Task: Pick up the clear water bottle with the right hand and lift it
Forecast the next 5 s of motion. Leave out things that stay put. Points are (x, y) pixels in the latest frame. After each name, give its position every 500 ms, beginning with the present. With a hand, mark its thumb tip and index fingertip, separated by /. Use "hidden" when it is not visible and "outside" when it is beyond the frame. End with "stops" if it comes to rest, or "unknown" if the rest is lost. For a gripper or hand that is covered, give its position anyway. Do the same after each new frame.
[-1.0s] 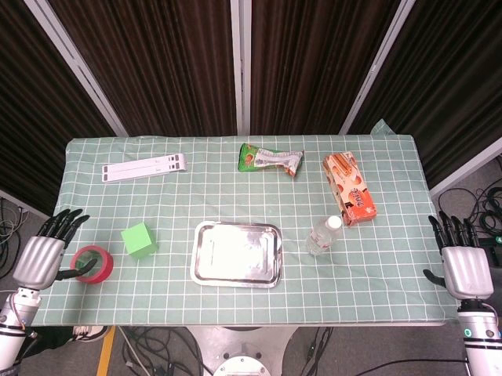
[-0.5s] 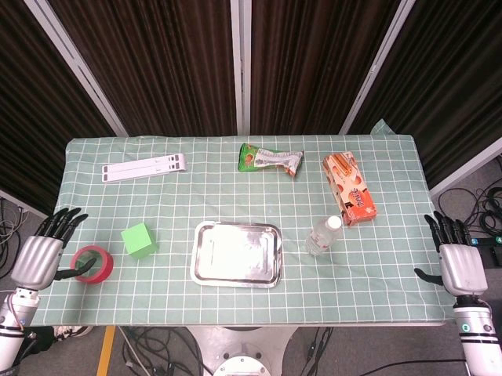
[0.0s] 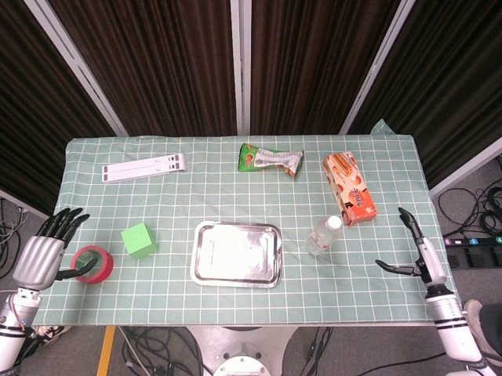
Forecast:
clear water bottle: (323, 236) (323, 236) (320, 235) (317, 232) (299, 224) (294, 218) (306, 217) (308, 216) (284, 218) (298, 222) (288, 227)
left robot hand: (97, 258)/(89, 215) (94, 258)/(86, 214) (89, 258)/(81, 215) (88, 259)/(80, 216) (86, 259)/(78, 216) (88, 258)/(79, 214) (89, 260)/(80, 217) (92, 260)/(83, 216) (95, 260)/(86, 216) (96, 259)/(87, 215) (92, 261)/(83, 218)
right robot hand: (376, 261)/(399, 208) (330, 258)/(344, 206) (307, 255)/(311, 211) (299, 245)/(302, 228) (280, 235)/(284, 219) (276, 231)/(279, 216) (284, 228)/(288, 211) (288, 227)/(292, 211) (266, 232)/(269, 215) (280, 234)/(283, 218) (270, 241)/(273, 223)

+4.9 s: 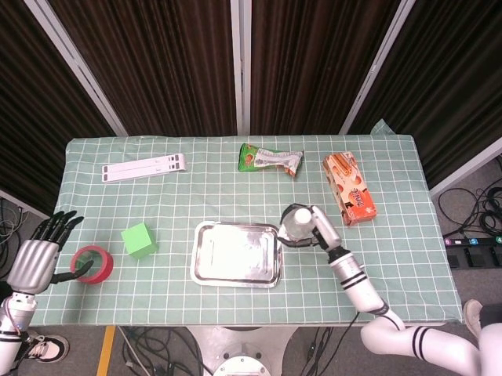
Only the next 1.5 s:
clear water bottle: (296, 225) (257, 237) (248, 246) (248, 250)
left robot hand: (93, 261)/(83, 218) (89, 264)/(80, 220) stops
right robot hand: (278, 238)/(281, 222) (242, 254)/(244, 230) (234, 266)/(235, 239) (246, 273)/(236, 220)

